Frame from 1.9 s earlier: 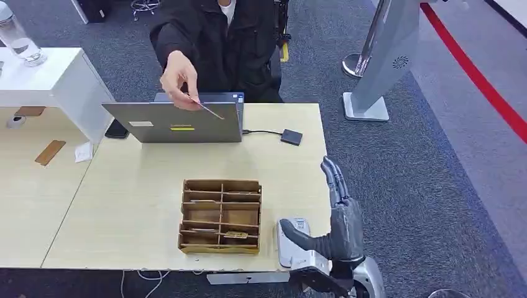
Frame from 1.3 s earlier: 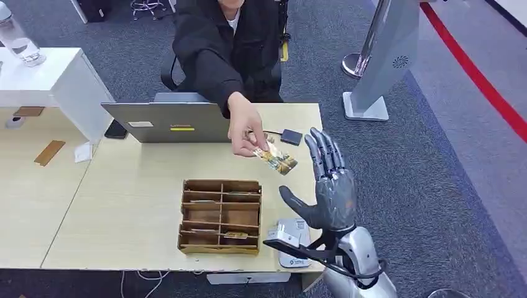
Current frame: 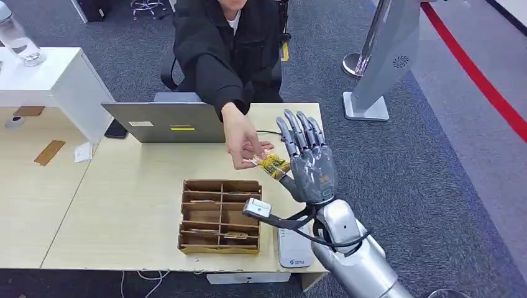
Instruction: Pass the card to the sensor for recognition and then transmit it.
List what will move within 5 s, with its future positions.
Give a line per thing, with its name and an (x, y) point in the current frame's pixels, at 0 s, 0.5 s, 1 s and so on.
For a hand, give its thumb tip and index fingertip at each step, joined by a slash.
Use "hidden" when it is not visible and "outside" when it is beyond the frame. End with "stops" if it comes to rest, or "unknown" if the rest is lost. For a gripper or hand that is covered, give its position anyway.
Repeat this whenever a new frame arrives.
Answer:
yellow patterned card: (273, 165) (273, 161) (275, 154) (276, 149) (278, 152) (273, 163) (269, 181) (273, 191) (279, 197) (281, 204) (285, 211)
robot hand: (275, 172)/(279, 119) (275, 171)/(279, 119) (278, 165)/(276, 134) (281, 152)/(280, 146) (281, 154)/(280, 147) (277, 166)/(278, 156) (275, 182)/(277, 171) (280, 191)/(281, 181) (284, 197)/(286, 187) (286, 205)/(288, 194) (290, 212)/(292, 201)
human hand on the left: (263, 156)/(254, 165) (263, 151)/(252, 156) (265, 147)/(255, 154) (275, 141)/(265, 153) (271, 52)/(260, 67) (245, 70)/(239, 77) outside outside outside outside outside

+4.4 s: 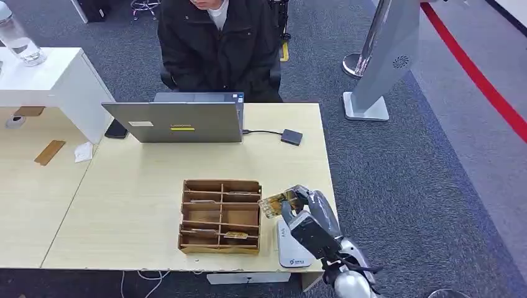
yellow patterned card: (281, 203) (284, 211) (287, 213) (289, 215) (291, 217) (294, 221) (296, 226) (297, 229) stops
robot hand: (286, 203)/(287, 193) (289, 212)/(291, 201) (291, 212)/(294, 203) (293, 214)/(296, 205) (294, 217)/(298, 207) (297, 220)/(300, 212) (298, 225)/(303, 217) stops

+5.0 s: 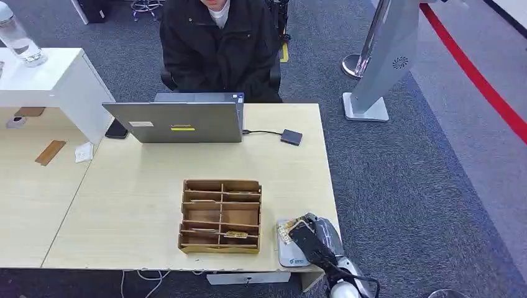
yellow patterned card: (297, 230) (297, 227) (296, 226) (296, 225) (296, 224) (296, 222) (296, 219) (297, 214) (298, 207) (300, 200) (294, 182)
robot hand: (300, 228)/(303, 220) (299, 226)/(302, 218) (299, 224)/(302, 217) (299, 224)/(302, 216) (299, 222)/(302, 215) (298, 221)/(302, 213) (298, 218)/(302, 210) (299, 214)/(304, 205) (301, 208)/(306, 199) (303, 201)/(306, 193) (299, 184)/(301, 175)

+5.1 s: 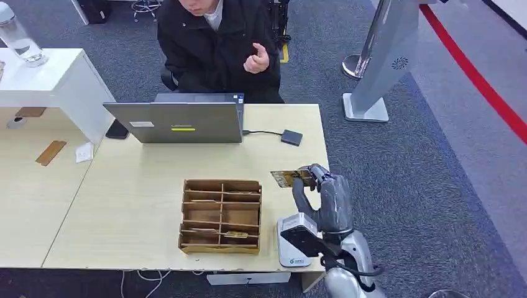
yellow patterned card: (292, 178) (274, 147) (269, 137) (264, 127) (249, 106) (232, 82) hidden hidden hidden hidden hidden
robot hand: (297, 179)/(300, 170) (279, 149)/(280, 138) (271, 143)/(272, 130) (263, 137)/(264, 121) (252, 144)/(263, 112) (241, 155)/(264, 102) (256, 177)/(274, 116) (277, 201)/(286, 136) (299, 226)/(298, 156) (292, 239)/(297, 164) (264, 243)/(292, 167)
human hand on the right: (254, 44)/(250, 58) (259, 118)/(264, 123) (260, 119)/(258, 126) (261, 120)/(252, 130) (245, 101)/(241, 111) (224, 76)/(229, 86) outside outside outside outside outside

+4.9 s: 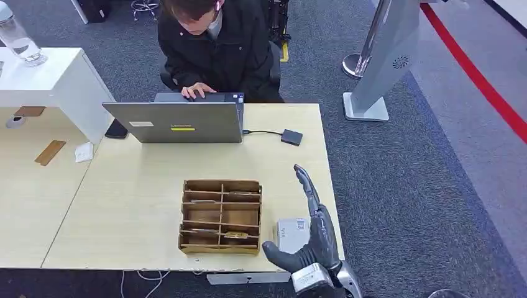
robot hand: (266, 244)/(296, 166) (254, 239)/(279, 172) (248, 233)/(266, 173) (247, 226)/(255, 171) (247, 219)/(245, 169) (245, 216)/(238, 168) (243, 216)/(234, 167) (242, 215)/(230, 167) (241, 215)/(228, 168) stops

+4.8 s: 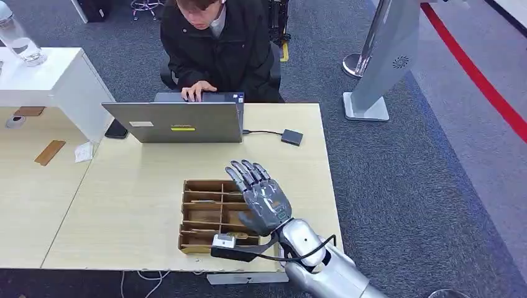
robot hand: (240, 214)/(226, 169) (239, 212)/(226, 175) (239, 211)/(227, 177) (240, 211)/(229, 179) (241, 210)/(231, 180) (241, 207)/(234, 182) (240, 204)/(237, 186) (240, 202)/(238, 189) (240, 201)/(238, 192) (239, 198)/(238, 190) (236, 194)/(236, 185)
human hand on the left: (216, 89)/(199, 100) (216, 88)/(203, 100) (216, 88)/(205, 99) (215, 88)/(205, 98) (215, 88)/(206, 98) (216, 88)/(206, 99) (218, 88)/(208, 98) (220, 87)/(211, 97) (219, 85)/(212, 96) (219, 85)/(211, 96) (218, 87)/(208, 98)

